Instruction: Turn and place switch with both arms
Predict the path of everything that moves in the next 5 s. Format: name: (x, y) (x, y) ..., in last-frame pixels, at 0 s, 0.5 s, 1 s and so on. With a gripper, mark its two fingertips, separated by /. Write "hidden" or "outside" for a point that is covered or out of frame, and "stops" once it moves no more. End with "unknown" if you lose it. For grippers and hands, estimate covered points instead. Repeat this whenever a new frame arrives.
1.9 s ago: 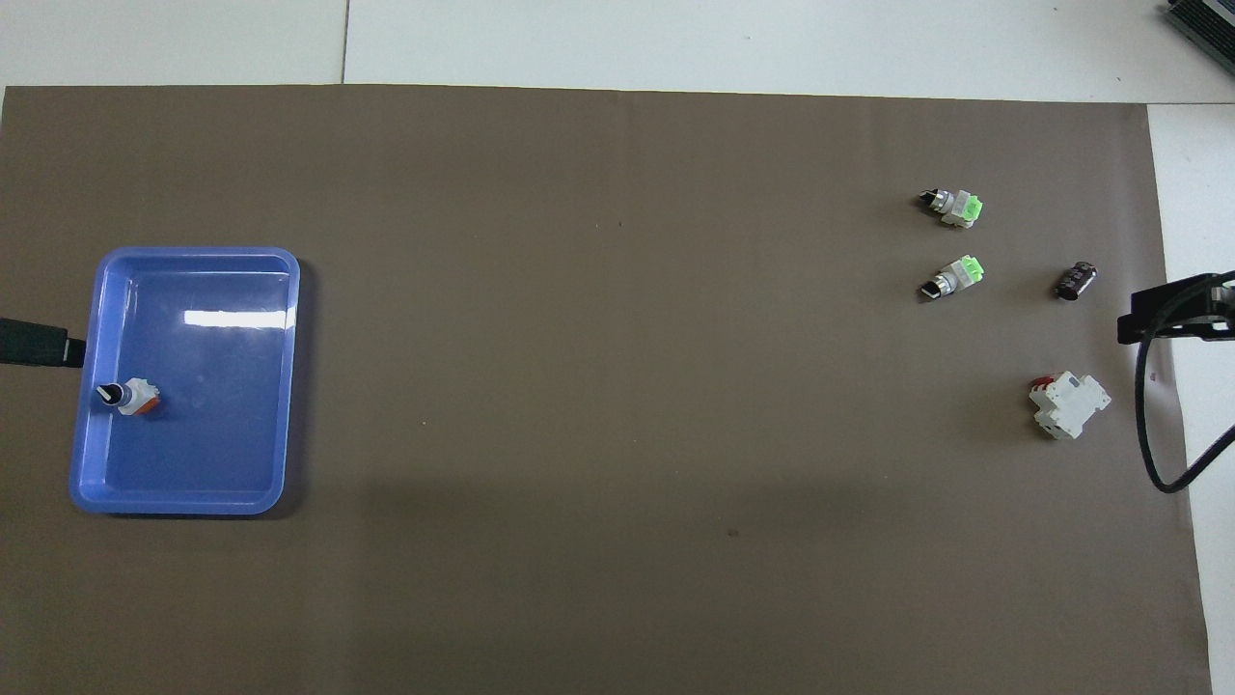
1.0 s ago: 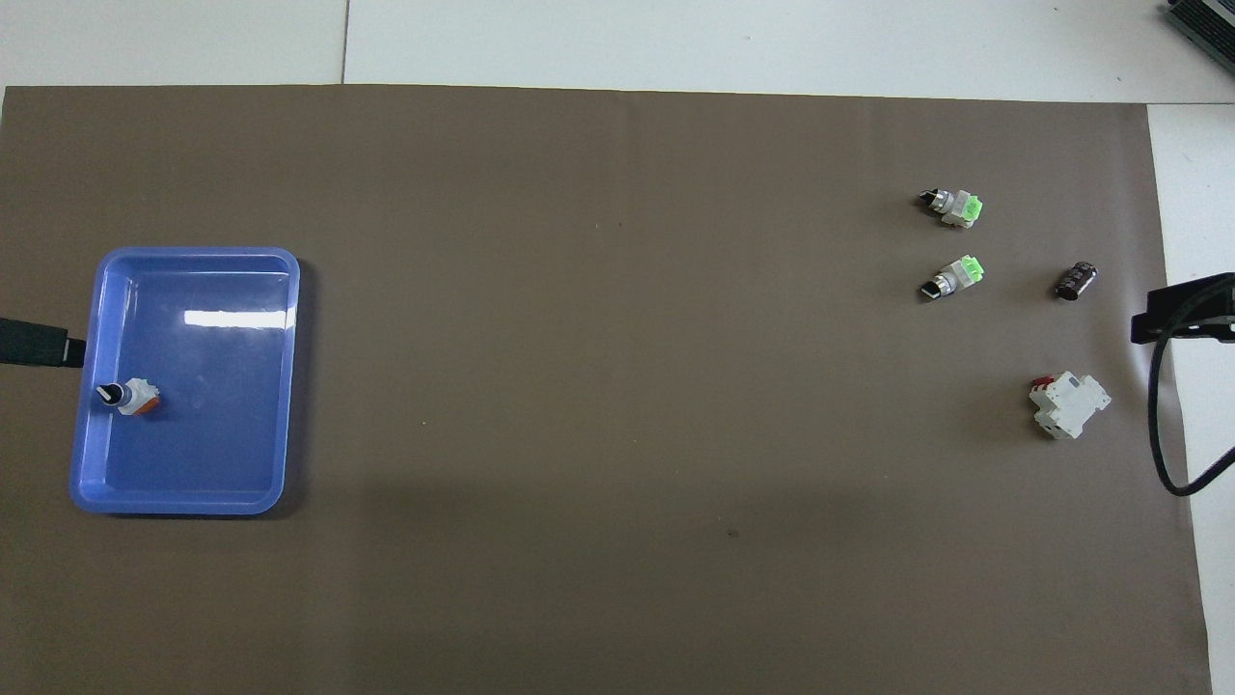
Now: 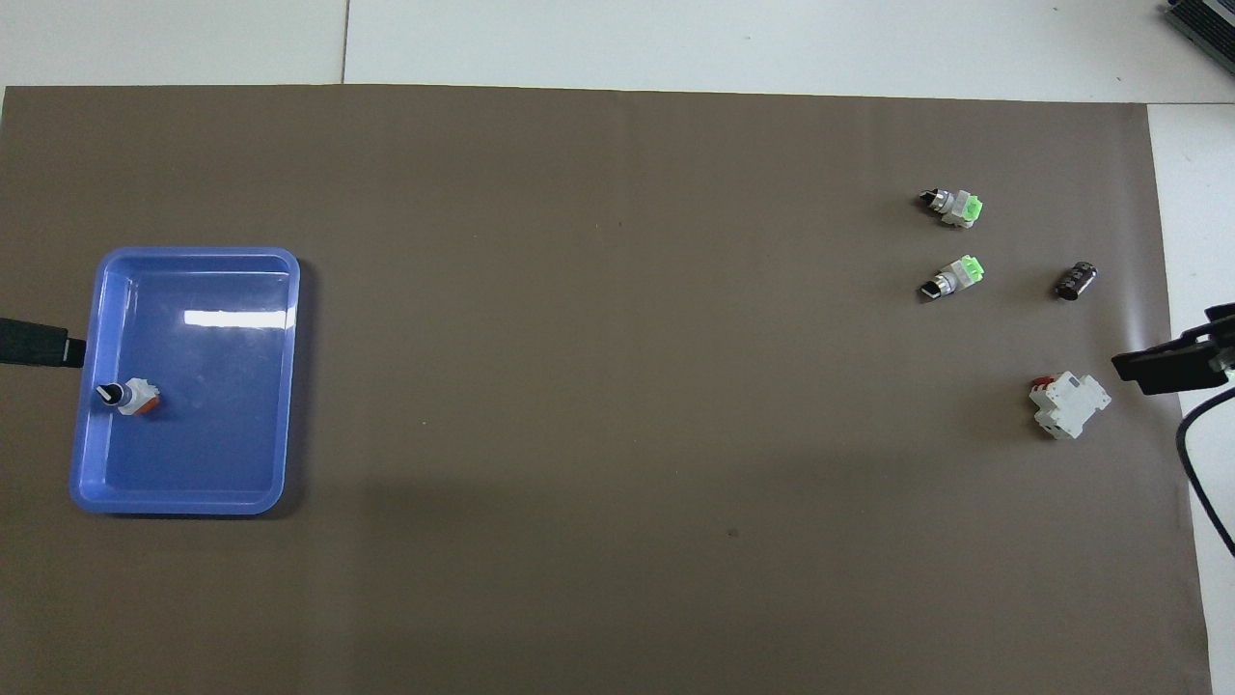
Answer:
green and white rotary switch: (953, 278) (953, 278) (953, 278) (953, 278) (953, 278) (953, 278) (953, 278) (955, 280) (958, 284) (927, 264) (736, 227)
robot's right gripper: (1209, 321)/(1122, 365) (1214, 323)/(1126, 367) (1199, 343)/(1098, 323) (1112, 350)/(1045, 286) (1018, 323)/(964, 269) (1008, 321)/(962, 270) (995, 304)/(951, 256) (982, 303)/(939, 256) (965, 298)/(942, 273) (935, 279)/(919, 250) (729, 252)/(727, 213)

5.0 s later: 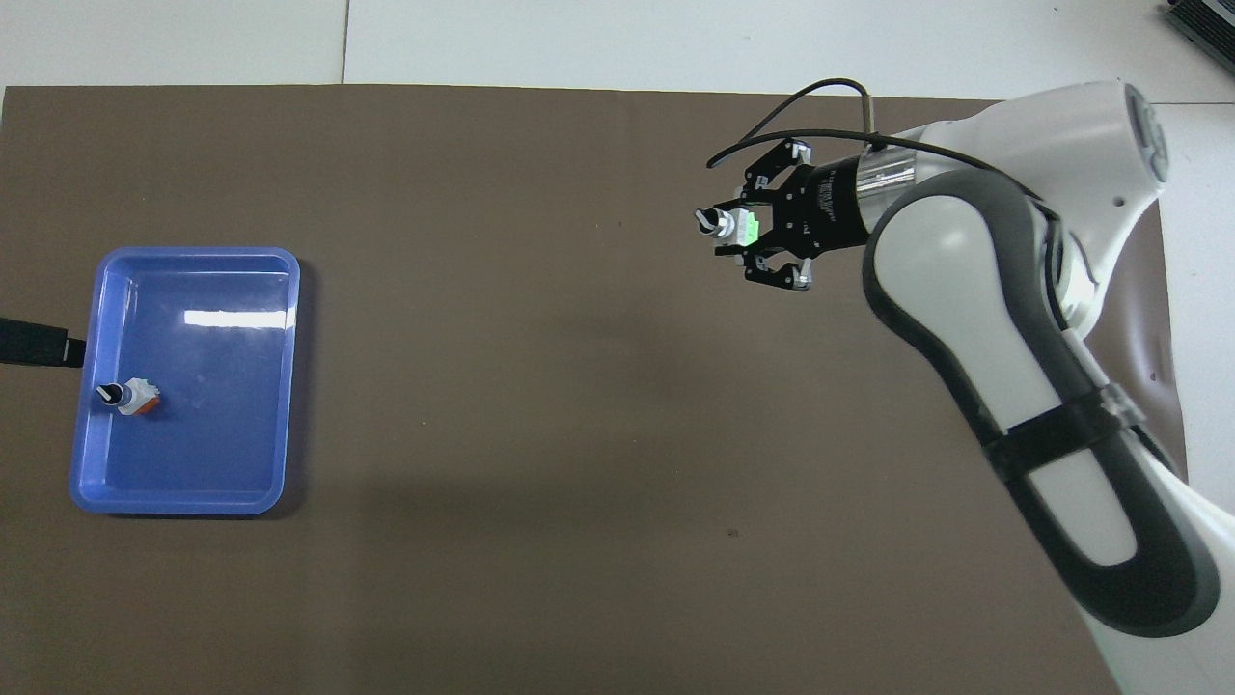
green and white rotary switch: (729, 226) (520, 245) (454, 287) (439, 300) stops
robot's left gripper: (75, 363)/outside (82, 362)/outside (138, 349)/(43, 353) (290, 303)/(226, 323) (370, 251)/(323, 273) (375, 228)/(341, 245) (396, 261)/(372, 272) (399, 284)/(378, 292) (409, 297)/(393, 303) stops
robot's right gripper: (720, 251)/(719, 213) (505, 267)/(511, 225) (443, 304)/(447, 262) (431, 315)/(435, 272) (421, 323)/(425, 280) stops

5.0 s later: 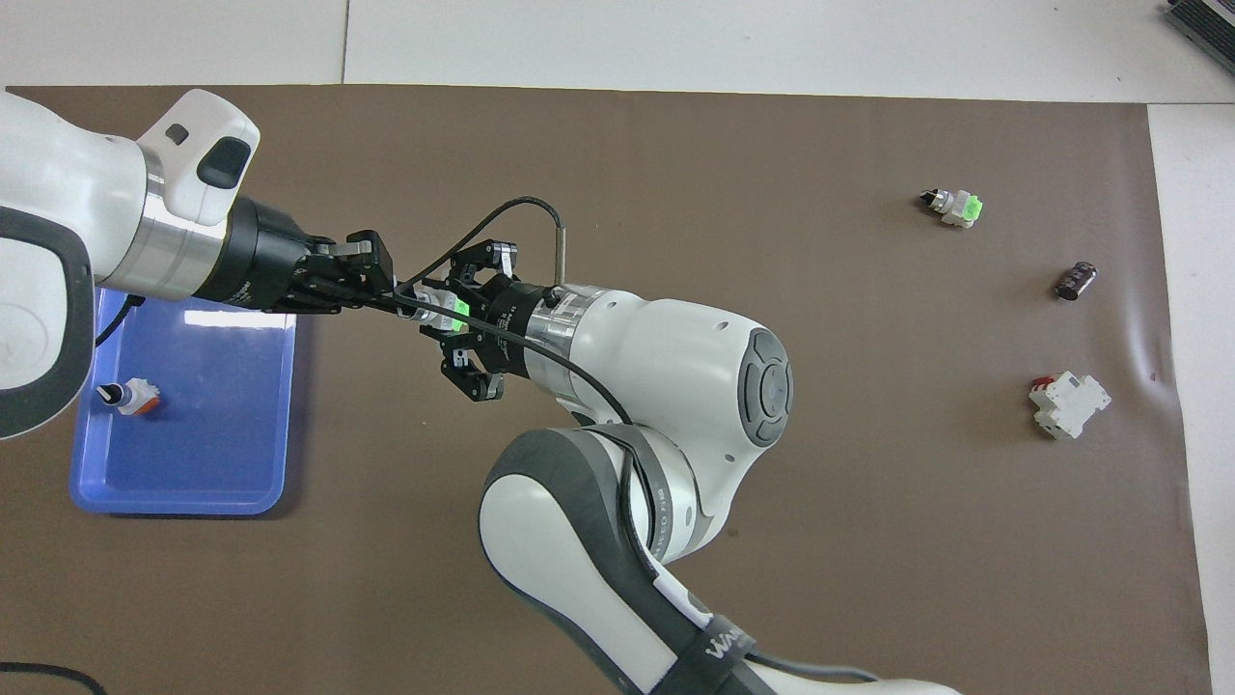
green and white rotary switch: (432, 305) (430, 309) (430, 310) (429, 311) (426, 311) (425, 309) (425, 307) (419, 304) (374, 299) (260, 305) (195, 323)
robot's left gripper: (407, 304)/(400, 308) (406, 309)/(399, 314) (405, 309)/(399, 316) (402, 308)/(398, 318) (396, 309)/(395, 320) (387, 306)/(387, 316) (383, 305)/(383, 315) (382, 303)/(381, 314) (361, 296)/(360, 306) (236, 297)/(235, 307) (133, 324)/(130, 332)
robot's right gripper: (423, 326)/(427, 284) (422, 330)/(425, 289) (422, 331)/(425, 289) (421, 330)/(425, 289) (419, 331)/(422, 290) (418, 328)/(421, 287) (417, 327)/(421, 285) (417, 326)/(420, 284) (423, 353)/(428, 259) (523, 296)/(523, 208) (721, 275)/(674, 212)

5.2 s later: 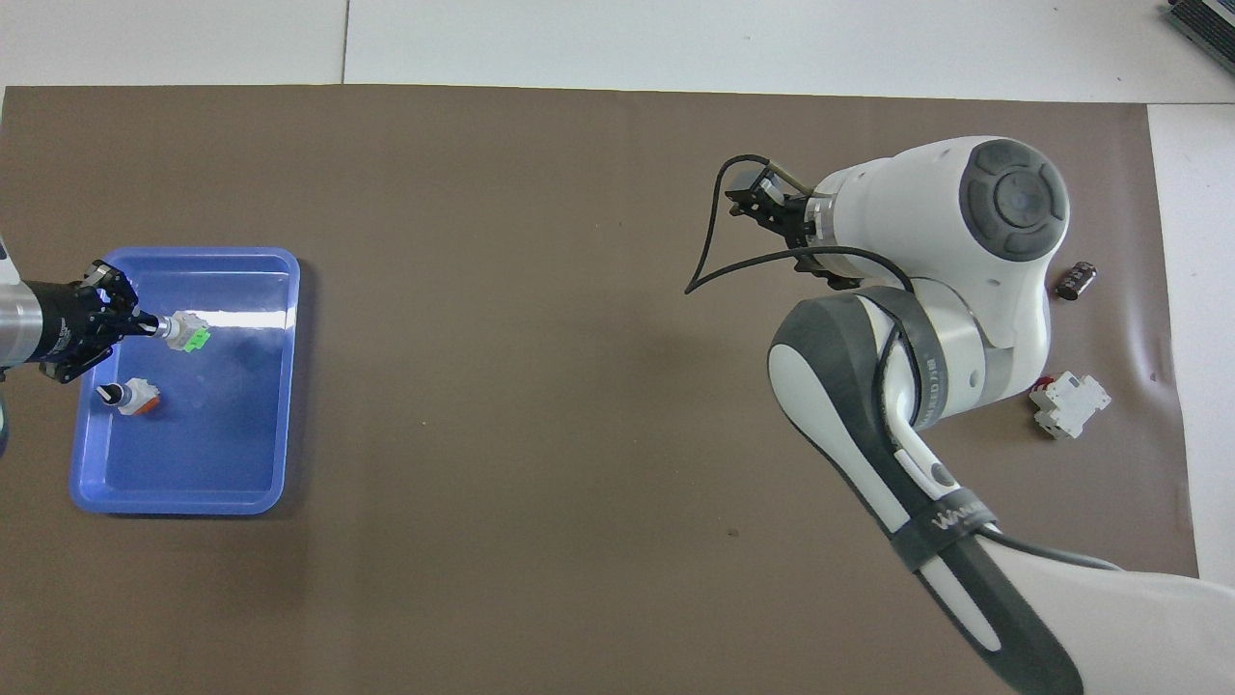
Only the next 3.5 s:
robot's left gripper: (142, 325)/(138, 332) (136, 331)/(129, 336) (159, 341)/(152, 345) (145, 299)/(100, 321) (174, 268)/(117, 286) (169, 290)/(107, 302) (109, 325)/(24, 327) (113, 326)/outside
robot's right gripper: (797, 258)/(739, 207) (1041, 263)/(955, 238) (1218, 315)/(1115, 284) outside/(1144, 317) outside/(1141, 318) outside/(1132, 319) (1228, 341)/(1119, 323) (1229, 342)/(1120, 324)

